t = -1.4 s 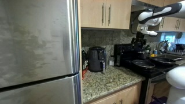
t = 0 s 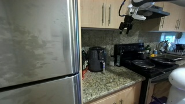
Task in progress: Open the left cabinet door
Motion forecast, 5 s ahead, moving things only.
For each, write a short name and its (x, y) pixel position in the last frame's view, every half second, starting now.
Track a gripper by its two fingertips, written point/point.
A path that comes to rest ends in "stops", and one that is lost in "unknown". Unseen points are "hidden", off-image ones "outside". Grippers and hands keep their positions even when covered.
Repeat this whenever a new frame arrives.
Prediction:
gripper: (126, 34)/(121, 34) (119, 23)/(113, 22) (115, 19)/(109, 18) (112, 16)/(106, 15) (108, 18)/(102, 16) (107, 18)/(100, 17) (106, 20)/(100, 19) (105, 19)/(101, 19) (103, 19)/(102, 19) stops

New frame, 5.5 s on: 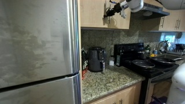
gripper: (105, 17)/(104, 17) (105, 17)/(105, 16) (105, 17)/(105, 16) (106, 16)/(105, 16) (106, 16)/(106, 16) (106, 15)/(106, 15) (107, 13)/(107, 13) (108, 12)/(107, 12) (107, 10)/(107, 10) (91, 13)/(91, 12) (100, 22)/(100, 22)

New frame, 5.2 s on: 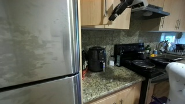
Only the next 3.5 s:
wooden cabinet door with bar handle: (97, 12) (97, 12) (97, 12) (97, 12) (96, 12) (96, 12) (91, 11) (87, 11)
gripper: (109, 19)/(112, 19) (132, 2)/(136, 4) (132, 2)/(134, 3) (115, 8)/(113, 8) (112, 8)/(110, 5) (108, 8)/(107, 3) (100, 13)/(101, 6) (114, 17)/(115, 16)

